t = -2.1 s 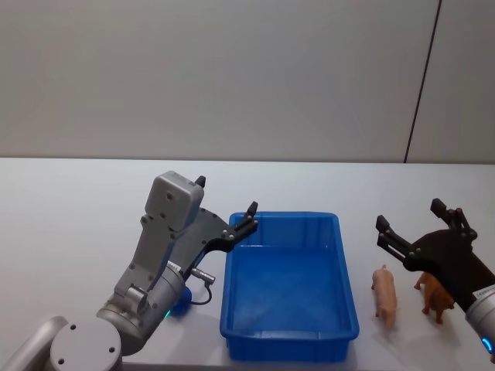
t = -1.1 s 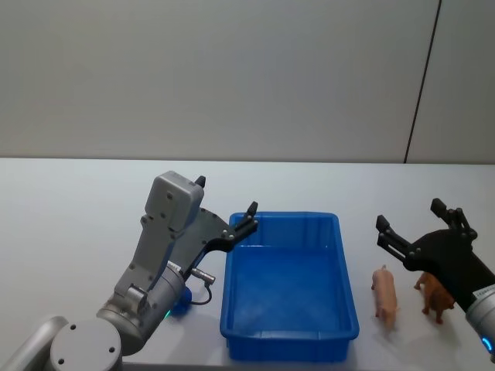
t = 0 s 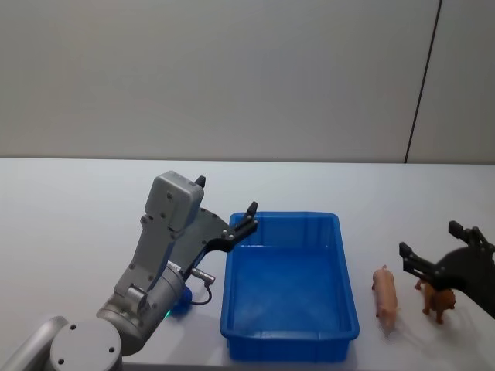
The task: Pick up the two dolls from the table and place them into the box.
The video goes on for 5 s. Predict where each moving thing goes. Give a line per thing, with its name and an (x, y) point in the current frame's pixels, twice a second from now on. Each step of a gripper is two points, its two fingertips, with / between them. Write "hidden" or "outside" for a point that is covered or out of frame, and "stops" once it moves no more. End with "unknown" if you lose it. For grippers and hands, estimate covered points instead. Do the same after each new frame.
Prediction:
brown toy lion: (435, 294) (435, 294) (435, 294) (435, 293) (434, 281) (422, 256) (383, 253) (324, 298) (294, 317) stops
robot's right gripper: (401, 251)/(447, 230) (414, 276)/(458, 253) (415, 297)/(458, 272) (416, 303)/(449, 284) (421, 298)/(440, 288) (413, 265)/(433, 255) (363, 250)/(382, 237) (303, 273)/(327, 255) (287, 277)/(329, 246) (326, 274)/(368, 245) (357, 286)/(399, 260)

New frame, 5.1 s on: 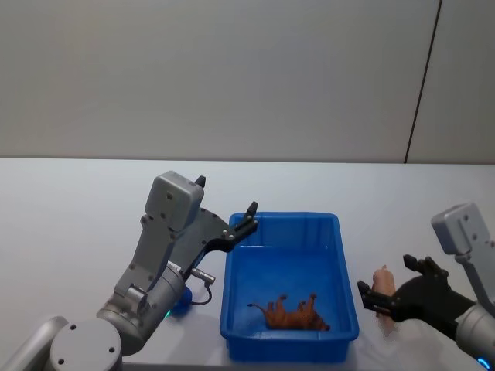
pink toy pig: (384, 296) (384, 296) (384, 296) (381, 294) (381, 271) (371, 229) (332, 240) (288, 265) stops
robot's left gripper: (200, 179)/(249, 203) (200, 179)/(249, 203) (200, 179)/(249, 203) (200, 179)/(249, 203) (200, 179)/(249, 203) (200, 179)/(249, 203) (200, 179)/(249, 203) (200, 179)/(249, 203) (200, 179)/(249, 203) (198, 183)/(247, 207) (176, 212)/(225, 234)
robot's right gripper: (360, 290)/(402, 264) (364, 309)/(405, 284) (362, 317)/(402, 296) (367, 314)/(389, 303) (370, 289)/(385, 282) (362, 244)/(378, 238) (324, 242)/(341, 233) (300, 257)/(335, 236) (328, 254)/(368, 229) (348, 255)/(388, 231) (355, 255)/(394, 231)

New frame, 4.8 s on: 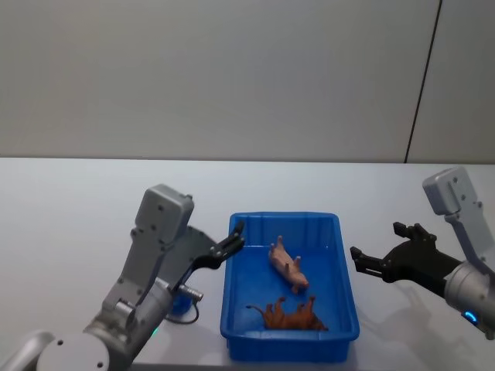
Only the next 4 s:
round blue toy: (177, 298) (177, 298) (177, 298) (177, 298) (177, 298) (176, 296) (182, 278) (204, 252) (242, 249)
robot's left gripper: (187, 198)/(236, 221) (163, 230)/(211, 251) (151, 257)/(196, 278) (154, 271)/(195, 293) (155, 273)/(193, 296) (166, 279)/(190, 294) (172, 265)/(190, 277) (206, 216)/(219, 228) (251, 180)/(274, 205)

